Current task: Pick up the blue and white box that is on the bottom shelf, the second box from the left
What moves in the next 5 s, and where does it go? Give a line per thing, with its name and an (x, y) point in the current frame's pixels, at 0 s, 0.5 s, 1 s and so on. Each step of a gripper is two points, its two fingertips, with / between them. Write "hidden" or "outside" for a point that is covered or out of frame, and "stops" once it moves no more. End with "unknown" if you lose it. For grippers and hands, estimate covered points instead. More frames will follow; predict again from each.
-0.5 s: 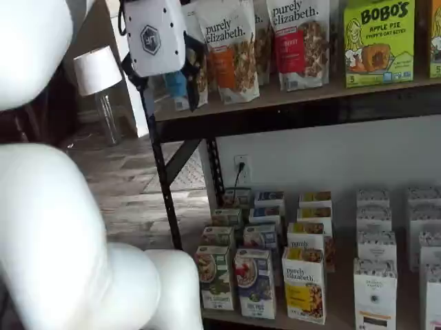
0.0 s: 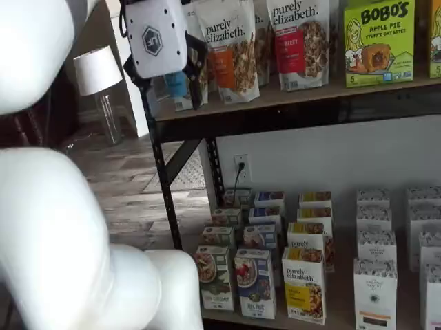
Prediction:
gripper: (154, 109)/(194, 103) (165, 123)/(204, 117) (180, 148)/(217, 144) (193, 166)/(227, 163) (201, 190)/(234, 189) (205, 212)/(236, 214) (210, 227)/(240, 228) (209, 233)/(237, 234) (208, 237)/(236, 237) (211, 239)/(238, 239) (216, 247)/(242, 247)

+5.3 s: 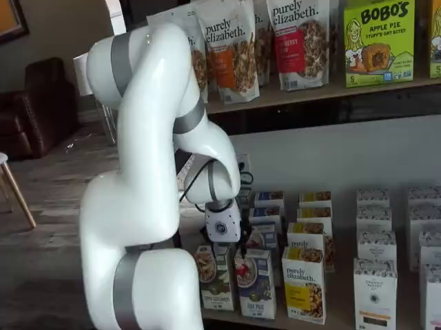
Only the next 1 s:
gripper: (218, 252)/(243, 252) (223, 256)/(248, 255) (227, 254)/(251, 254)

